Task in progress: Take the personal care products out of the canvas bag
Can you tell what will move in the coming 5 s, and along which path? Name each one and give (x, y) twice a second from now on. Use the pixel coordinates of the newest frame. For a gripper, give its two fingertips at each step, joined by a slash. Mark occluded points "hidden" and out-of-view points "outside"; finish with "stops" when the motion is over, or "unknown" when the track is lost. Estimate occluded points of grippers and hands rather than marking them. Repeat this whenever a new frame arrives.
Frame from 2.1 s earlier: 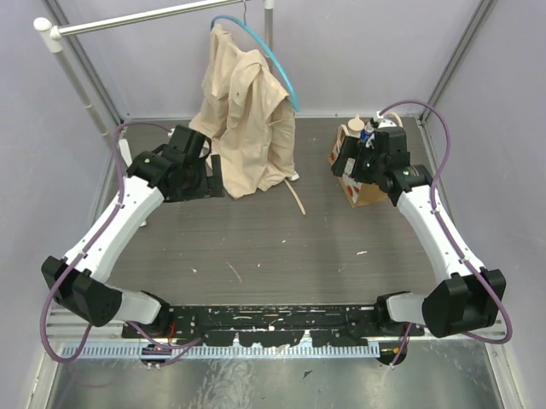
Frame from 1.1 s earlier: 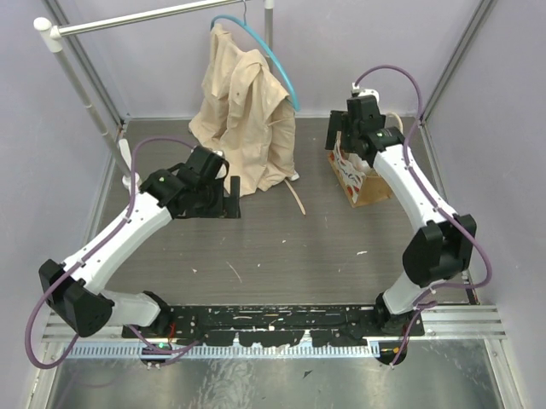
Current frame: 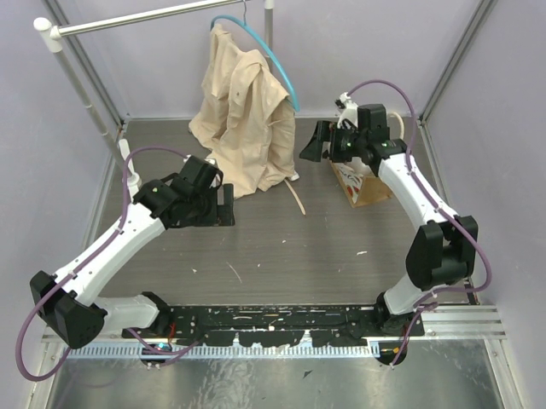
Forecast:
canvas bag: (363, 169) (352, 180) (320, 206) (294, 226) (293, 225) (293, 225) (293, 225) (291, 225) (283, 225) stops
white bottle with black cap: (360, 164) (349, 175) (314, 201) (283, 222) (280, 222) (280, 222) (280, 222) (278, 222) (271, 222) stops
pale green bottle with cream cap: hidden hidden hidden (302, 214) (299, 216) (299, 216) (299, 216) (297, 216) (291, 217) stops
clear bottle with white cap: hidden hidden (333, 216) (303, 238) (297, 239) (297, 239) (297, 239) (295, 240) (288, 241) stops
robot's left gripper: (203, 223)/(233, 222) (202, 223)/(233, 221) (203, 225)/(233, 222) (197, 224)/(228, 220) (206, 225)/(235, 219) (231, 214)/(259, 211) (242, 208)/(271, 210) (248, 205)/(248, 205) (237, 208)/(240, 208) (221, 203)/(242, 203) (224, 206)/(246, 207)
robot's right gripper: (300, 156)/(321, 156) (300, 160)/(316, 163) (260, 194)/(274, 193) (224, 194)/(241, 192) (256, 191)/(283, 185) (275, 198)/(303, 192) (273, 201)/(300, 196) (272, 201)/(299, 196) (256, 186)/(280, 181) (259, 189)/(276, 185) (258, 175)/(275, 169)

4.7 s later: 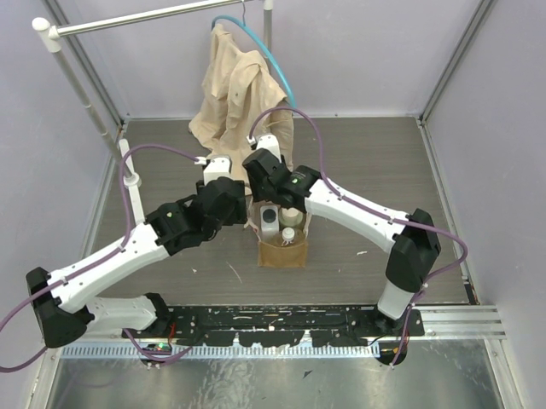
beige pump bottle: hidden (285, 162) (329, 145) (355, 176) (361, 180) stops
robot's left gripper: (223, 205)/(245, 205) (224, 206)/(246, 206) (221, 206)/(249, 206) (233, 203)/(247, 204) (218, 203)/(236, 204) (211, 204)/(238, 206) (210, 205)/(240, 208) (205, 206)/(237, 208) stops
robot's right gripper: (260, 189)/(276, 185) (259, 156)/(277, 151) (317, 110)/(338, 108) (345, 151)/(363, 151) (358, 159)/(375, 162) (350, 151)/(380, 158) (284, 134)/(318, 129) (267, 182)/(295, 174) (277, 198)/(298, 192) (282, 198)/(304, 192) (283, 197)/(302, 192)

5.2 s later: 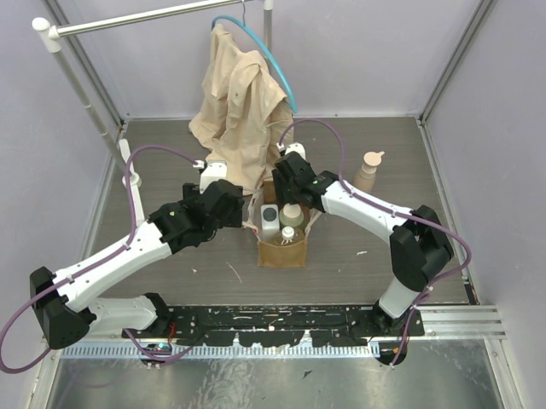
orange bottle with blue top: hidden (294, 177) (320, 141) (341, 167) (341, 181) (338, 196) (336, 196) (340, 199) stops
robot's left gripper: (202, 209)/(235, 210) (203, 210)/(235, 211) (203, 212)/(235, 212) (205, 216)/(237, 216) (206, 217)/(238, 217) stops
robot's right gripper: (283, 196)/(302, 192) (289, 170)/(309, 166) (314, 129)/(337, 127) (340, 159)/(361, 159) (334, 169)/(354, 170) (331, 186)/(350, 186) (315, 180)/(345, 180) (274, 169)/(305, 162) (253, 208)/(279, 199) (258, 219)/(276, 214) (261, 200)/(278, 194)

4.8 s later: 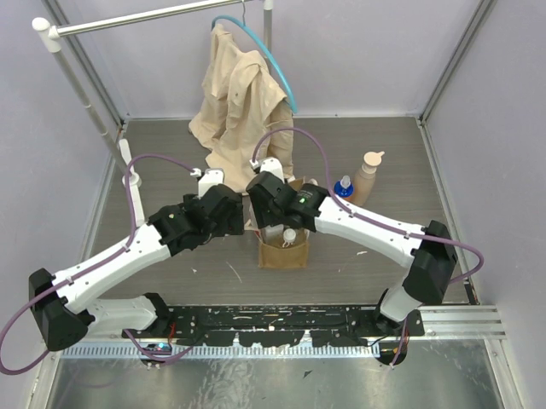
white bottle with black cap: (273, 222) hidden (336, 143) (341, 159) (335, 169) stops
robot's left gripper: (207, 222)/(239, 221) (205, 222)/(237, 221) (204, 223)/(236, 222) (204, 225)/(235, 224) (203, 226)/(234, 225) (202, 227)/(234, 225) (204, 228)/(235, 226) (206, 229)/(237, 228) (206, 229)/(237, 227) (205, 228)/(236, 226) (198, 217)/(228, 214)
robot's right gripper: (262, 216)/(279, 210) (278, 163)/(299, 158) (327, 128)/(348, 127) (334, 141)/(352, 141) (325, 155)/(342, 155) (322, 157)/(342, 158) (319, 136)/(350, 137) (252, 187)/(282, 178) (265, 209)/(294, 203) (280, 209)/(309, 205) (286, 212)/(315, 208)

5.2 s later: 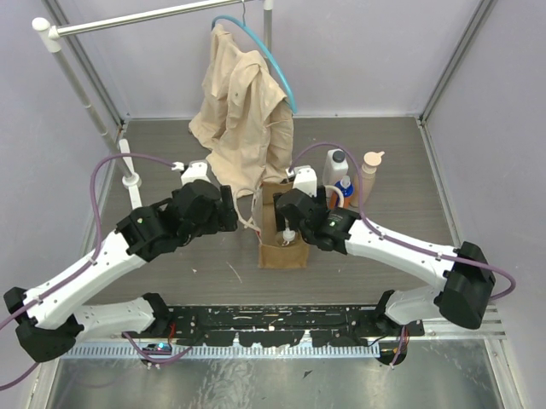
pale green bottle with cream cap: hidden hidden hidden hidden (290, 218) (290, 203) (291, 175) (324, 151) (352, 175) (369, 207) (364, 216)
clear bottle with white cap: (287, 242) (285, 241) (283, 238) (287, 242) (287, 242) (287, 242) (287, 242) (287, 242) (284, 237) (282, 227) (252, 199)
robot's left gripper: (206, 217)/(236, 215) (221, 219)/(250, 219) (219, 216)/(248, 216) (220, 218)/(249, 217) (220, 219)/(249, 218) (220, 219)/(249, 218) (251, 222)/(278, 227) (271, 225)/(296, 232) (283, 230)/(290, 233) (280, 214)/(288, 217) (253, 180)/(263, 184)
robot's right gripper: (283, 215)/(310, 210) (274, 211)/(301, 205) (277, 206)/(297, 203) (278, 213)/(300, 208) (282, 211)/(303, 207) (285, 203)/(302, 199) (284, 156)/(303, 152) (316, 125)/(338, 123) (359, 142)/(382, 142) (364, 178)/(384, 179) (363, 192)/(382, 194)

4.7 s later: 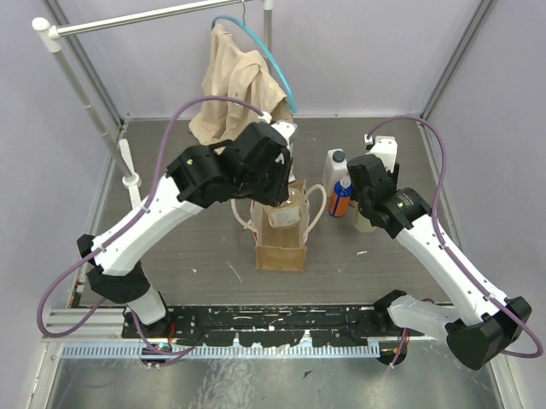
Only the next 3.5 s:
pale green bottle with cream cap: (367, 213) (362, 218) stops
clear bottle with white cap: (282, 209) (226, 190) (196, 197) (200, 221) (214, 220) stops
robot's left gripper: (276, 191)/(284, 194) (227, 170)/(237, 173) (174, 170)/(185, 172) (188, 203)/(198, 204) (205, 201)/(214, 201) (204, 187)/(219, 187) (190, 185)/(220, 182) (174, 211)/(205, 204)
robot's right gripper: (364, 186)/(383, 188) (361, 196)/(379, 199) (357, 200)/(374, 203) (356, 199)/(373, 202) (356, 199)/(373, 202) (356, 199)/(374, 202) (353, 197)/(381, 202) (360, 176)/(392, 184)

